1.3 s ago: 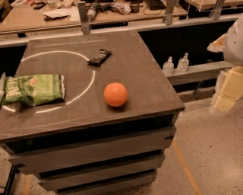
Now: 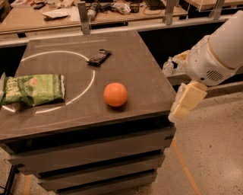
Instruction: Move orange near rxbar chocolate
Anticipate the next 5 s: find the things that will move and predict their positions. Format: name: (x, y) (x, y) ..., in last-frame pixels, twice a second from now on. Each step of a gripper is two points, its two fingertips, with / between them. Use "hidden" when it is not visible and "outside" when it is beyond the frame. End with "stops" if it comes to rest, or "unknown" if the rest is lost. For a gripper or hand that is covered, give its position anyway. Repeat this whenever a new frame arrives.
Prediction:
orange: (116, 94) (116, 94) (116, 94) (116, 94) (116, 94) (116, 94) (116, 92) (116, 92) (117, 85) (120, 73) (128, 63)
robot gripper: (172, 119)/(173, 59) (151, 122)/(157, 65) (133, 122)/(143, 68) (122, 119)/(133, 71) (113, 115)/(124, 77) (111, 108)/(118, 85) (111, 105)/(119, 84) (111, 105)/(119, 84) (112, 98)/(120, 77) (116, 86)/(123, 66) (124, 76)/(131, 56)

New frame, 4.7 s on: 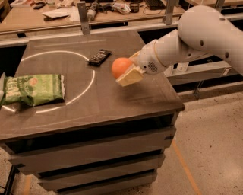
orange: (123, 69) (131, 61) (136, 57) (133, 56) (128, 54) (121, 51) (118, 52) (114, 52) stops
robot gripper: (118, 82)/(126, 61) (126, 74)/(134, 54) (131, 69)/(139, 50) (129, 67)/(136, 49) (123, 64)/(130, 47) (117, 62)/(124, 45) (113, 62)/(121, 46) (109, 62)/(117, 46) (107, 62)/(115, 46) (107, 62)/(115, 46) (110, 64)/(120, 44)

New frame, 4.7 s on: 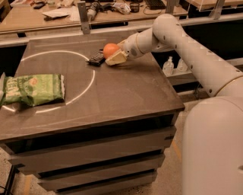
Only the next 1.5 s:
robot gripper: (107, 62)/(115, 46) (111, 64)/(122, 43) (116, 67)/(129, 40) (119, 68)/(133, 38)

